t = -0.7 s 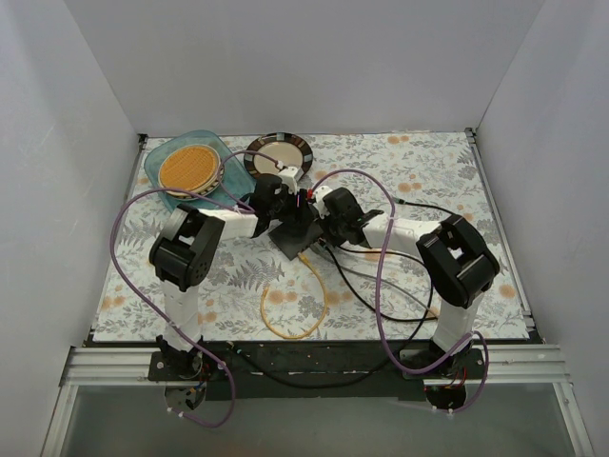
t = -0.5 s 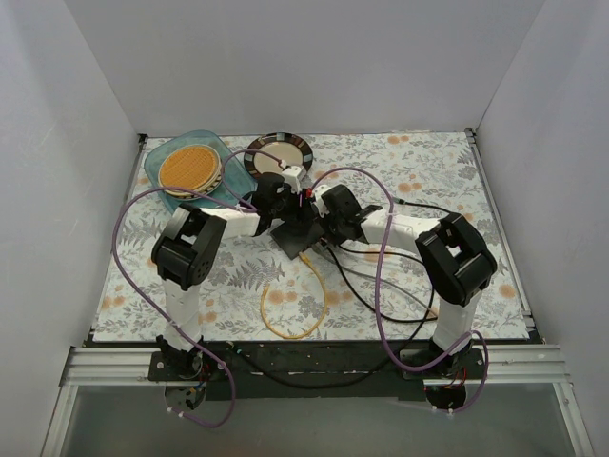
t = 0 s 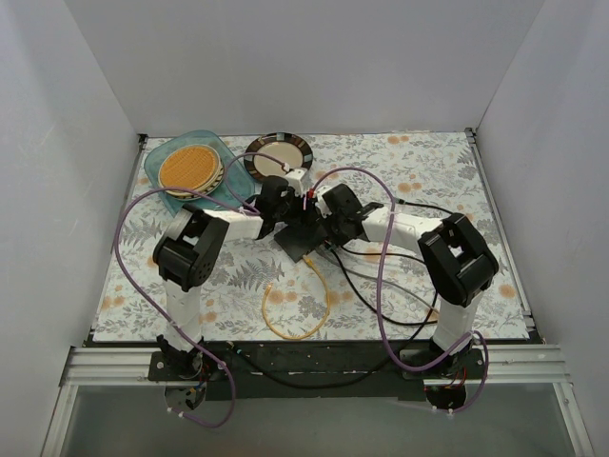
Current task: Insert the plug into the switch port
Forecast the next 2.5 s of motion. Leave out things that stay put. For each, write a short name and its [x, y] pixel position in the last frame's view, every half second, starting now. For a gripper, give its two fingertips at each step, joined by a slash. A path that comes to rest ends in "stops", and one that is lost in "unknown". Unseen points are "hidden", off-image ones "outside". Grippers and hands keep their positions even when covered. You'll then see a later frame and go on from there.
black network switch: [306, 234] [285, 239] stops
robot's left gripper: [307, 221]/[321, 225] [283, 223]/[309, 224] [269, 230]/[297, 225] [262, 210]/[291, 206] [257, 213]/[286, 208] [248, 225]/[277, 220]
robot's right gripper: [332, 239]/[332, 239] [314, 240]/[315, 239] [294, 231]/[311, 217] [299, 218]/[323, 201] [316, 223]/[343, 208] [355, 251]/[384, 241]

